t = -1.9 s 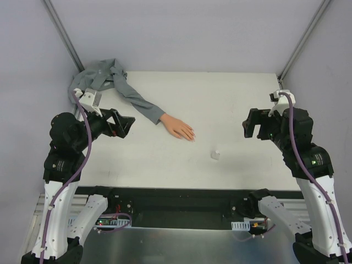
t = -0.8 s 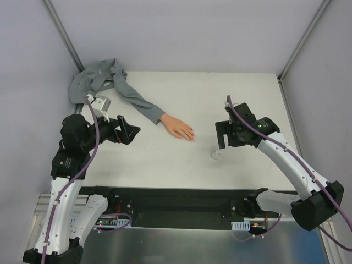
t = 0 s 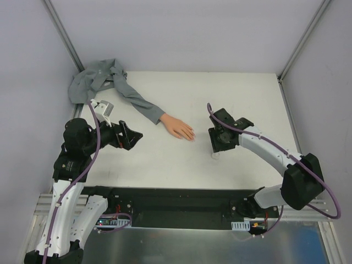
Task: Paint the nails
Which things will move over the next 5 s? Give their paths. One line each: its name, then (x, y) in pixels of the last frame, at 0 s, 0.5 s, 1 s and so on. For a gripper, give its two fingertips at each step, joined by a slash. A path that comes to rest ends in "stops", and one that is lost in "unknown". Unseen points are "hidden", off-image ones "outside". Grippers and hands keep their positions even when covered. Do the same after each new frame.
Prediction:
clear nail polish bottle: (215, 156) (215, 156) (215, 156) (199, 157) (182, 158) (167, 158) (164, 157) (163, 156) (163, 155) (162, 152) (157, 145)
white polish cap with brush: (217, 152) (217, 152) (217, 152) (202, 153) (186, 154) (172, 154) (168, 153) (167, 153) (168, 152) (167, 148) (164, 143)
robot's left gripper: (126, 127)/(142, 134) (126, 128)/(143, 134) (128, 129)/(143, 135) (145, 137)/(155, 143) (166, 147)/(170, 158) (166, 150)/(169, 162) (167, 151)/(169, 160) (167, 150)/(169, 161) (166, 150)/(169, 161) (167, 155)/(167, 159) (161, 144)/(163, 147)
robot's right gripper: (215, 151)/(223, 149) (215, 153)/(220, 152) (215, 154)/(218, 153) (200, 147)/(202, 146) (181, 151)/(184, 150) (171, 155)/(173, 154) (166, 154)/(168, 154) (167, 154)/(169, 153) (167, 154)/(169, 153) (167, 152)/(169, 151) (162, 145)/(172, 142)

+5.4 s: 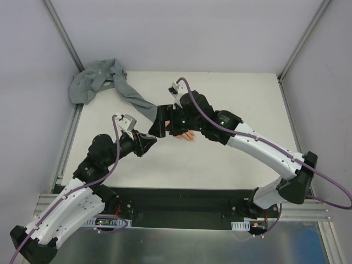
clear nail polish bottle: (150, 137) (147, 137) (146, 137) (149, 142) (152, 149) (147, 142) (144, 141) (147, 146) (151, 152) (147, 147) (146, 145)
robot's left gripper: (153, 136)/(156, 138) (149, 137)/(152, 138) (149, 137)/(152, 138) (152, 143)/(154, 145) (158, 149)/(159, 153) (151, 140)/(153, 142) (149, 138)/(152, 141) (153, 147)/(155, 150) (158, 153)/(159, 157) (152, 143)/(154, 146) (148, 141)/(151, 143)
robot's right gripper: (150, 132)/(166, 129) (143, 130)/(156, 126) (142, 131)/(150, 129) (144, 137)/(145, 136) (146, 144)/(146, 143) (141, 136)/(152, 130) (138, 131)/(146, 128) (142, 140)/(143, 139) (145, 148)/(146, 145) (145, 138)/(155, 132) (139, 137)/(144, 134)

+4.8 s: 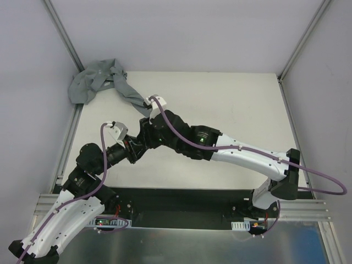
clear nail polish bottle: (144, 142) (152, 151) (155, 157) (149, 147) (147, 148) (153, 160) (151, 156) (146, 148) (153, 161) (150, 155) (145, 147)
robot's left gripper: (148, 140)/(151, 143) (157, 151)/(159, 154) (161, 155)/(161, 159) (155, 145)/(157, 148) (153, 145)/(155, 148) (160, 161)/(160, 166) (156, 149)/(157, 153) (154, 146)/(156, 149) (159, 162)/(159, 167) (155, 148)/(156, 152) (152, 145)/(154, 148)
robot's right gripper: (139, 136)/(145, 133) (147, 146)/(148, 144) (150, 152)/(153, 144) (142, 140)/(152, 133) (145, 140)/(145, 139) (149, 158)/(149, 156) (149, 145)/(160, 135) (143, 141)/(146, 138) (149, 158)/(149, 155) (151, 147)/(160, 136) (142, 139)/(147, 135)

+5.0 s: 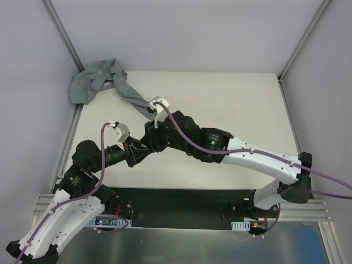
clear nail polish bottle: (145, 147) (154, 161) (148, 150) (144, 146) (145, 149) (149, 152) (147, 150) (150, 154) (155, 158) (151, 148) (148, 147)
robot's left gripper: (152, 145)/(154, 148) (159, 161)/(159, 165) (154, 149)/(155, 152) (150, 143)/(152, 147) (156, 156)/(157, 160) (156, 157)/(157, 161) (153, 147)/(155, 151) (153, 149)/(155, 153) (160, 161)/(160, 165) (156, 147)/(158, 151) (154, 145)/(156, 148)
robot's right gripper: (142, 139)/(147, 135) (149, 155)/(149, 153) (150, 147)/(159, 137) (142, 139)/(153, 131) (145, 151)/(146, 149) (148, 155)/(152, 144) (144, 143)/(153, 136) (143, 144)/(145, 143) (151, 155)/(151, 153) (150, 145)/(158, 137) (146, 139)/(148, 137)

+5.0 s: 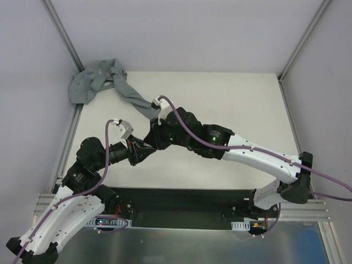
clear nail polish bottle: (148, 146) (156, 160) (152, 150) (149, 146) (156, 153) (152, 148) (148, 145) (150, 147) (154, 144) (156, 136) (154, 130)
white polish cap with brush: hidden hidden (152, 144) hidden (155, 147) (152, 142) hidden hidden hidden (157, 130) hidden
robot's left gripper: (154, 145)/(156, 148) (160, 158)/(161, 162) (157, 149)/(159, 152) (156, 145)/(158, 148) (161, 153)/(162, 156) (159, 150)/(160, 154) (155, 142)/(157, 146) (155, 145)/(157, 148) (166, 153)/(166, 156) (160, 136)/(162, 140) (159, 129)/(161, 132)
robot's right gripper: (146, 139)/(148, 137) (150, 155)/(150, 153) (156, 145)/(167, 136) (148, 139)/(155, 135) (150, 147)/(151, 145) (152, 146)/(154, 140) (148, 137)/(157, 130) (146, 139)/(147, 138) (157, 148)/(157, 145) (161, 127)/(173, 120) (152, 122)/(156, 120)

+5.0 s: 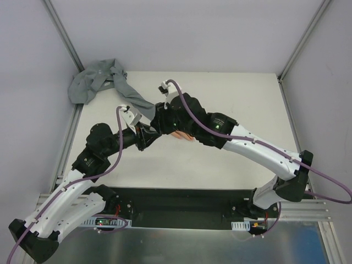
clear nail polish bottle: (153, 130) (163, 150) (162, 146) (161, 144) (159, 139) (156, 129) (157, 113) (152, 107) stops
white polish cap with brush: hidden (163, 144) (165, 138) (166, 132) (173, 128) (189, 123) (194, 130) (191, 133) (196, 133) (194, 131) (193, 131)
robot's left gripper: (159, 129)/(161, 132) (168, 150)/(168, 154) (167, 147)/(167, 151) (165, 144)/(166, 148) (164, 142)/(165, 145) (158, 129)/(160, 132) (157, 110)/(160, 112) stops
robot's right gripper: (152, 122)/(156, 120) (162, 144)/(162, 142) (163, 138)/(164, 136) (164, 130)/(165, 129) (169, 127)/(170, 125) (190, 121)/(192, 121) (191, 128)/(193, 127) (191, 132)/(193, 132) (196, 132)/(197, 132) (193, 130)/(195, 130) (193, 131)/(195, 131)

